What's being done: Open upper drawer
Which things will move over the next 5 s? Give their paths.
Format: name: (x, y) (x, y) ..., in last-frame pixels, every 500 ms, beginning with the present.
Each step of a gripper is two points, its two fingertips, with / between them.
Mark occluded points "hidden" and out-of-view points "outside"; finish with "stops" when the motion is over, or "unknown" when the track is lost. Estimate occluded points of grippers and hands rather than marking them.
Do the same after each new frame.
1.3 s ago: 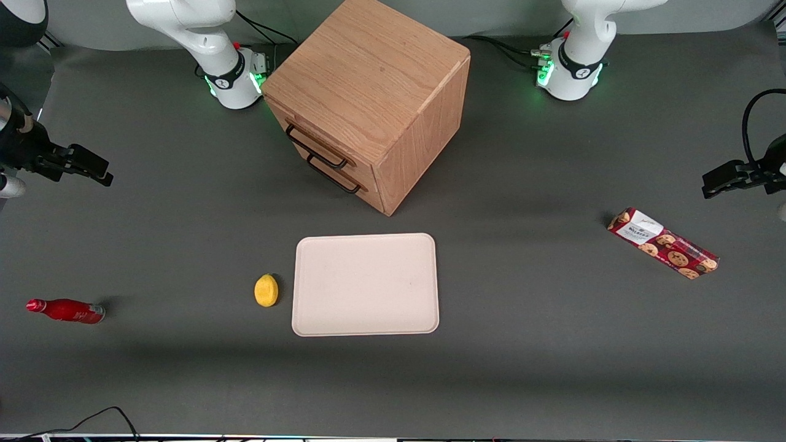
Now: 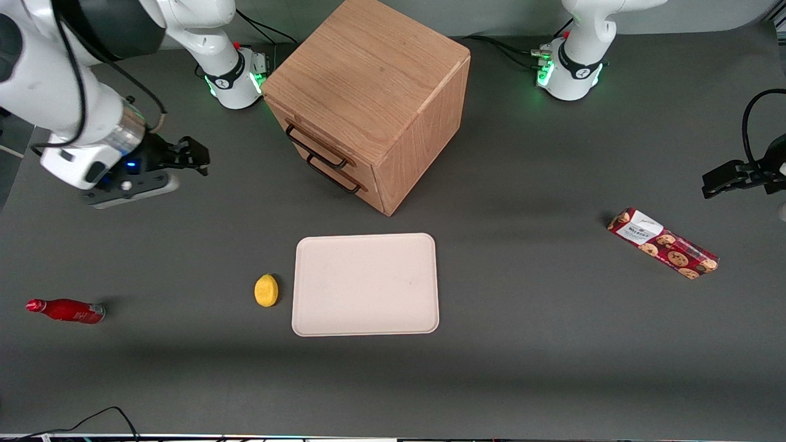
wooden upper drawer with black handle: (356, 103) (356, 103) (356, 103) (356, 103) (356, 103) (356, 103) (356, 103) (355, 105) (351, 110) (342, 121) (330, 134)
gripper: (158, 184)/(204, 172) (201, 183)/(239, 157) (254, 177)/(286, 148) (285, 175)/(313, 147) (290, 176)/(316, 147) (293, 176)/(316, 146) (298, 180)/(320, 151) (300, 183)/(321, 153) (293, 189)/(315, 160) (279, 200)/(302, 172) (262, 215)/(285, 187)

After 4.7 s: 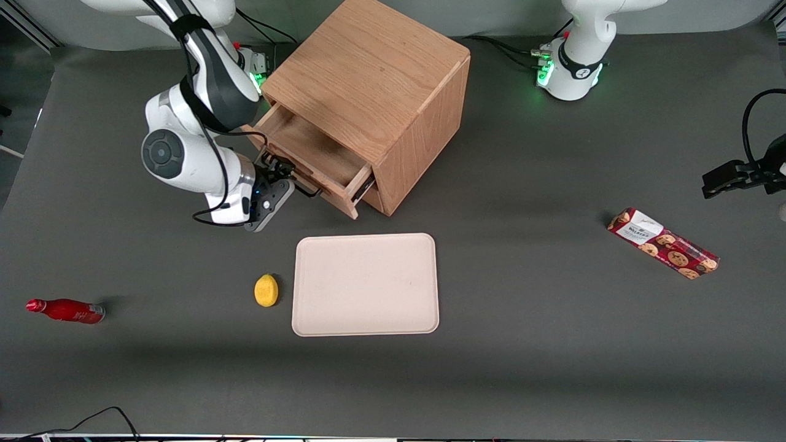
wooden upper drawer with black handle: (335, 128) (324, 141) (313, 154) (302, 165) (295, 173) stops
gripper: (270, 207)/(293, 179) (255, 223)/(279, 195) (241, 238)/(267, 211) (228, 248)/(254, 222) (216, 256)/(243, 230) (214, 258)/(241, 232) (209, 255)/(236, 228) (196, 250)/(224, 221) (117, 233)/(159, 215) (51, 184)/(96, 187) (55, 170)/(97, 176)

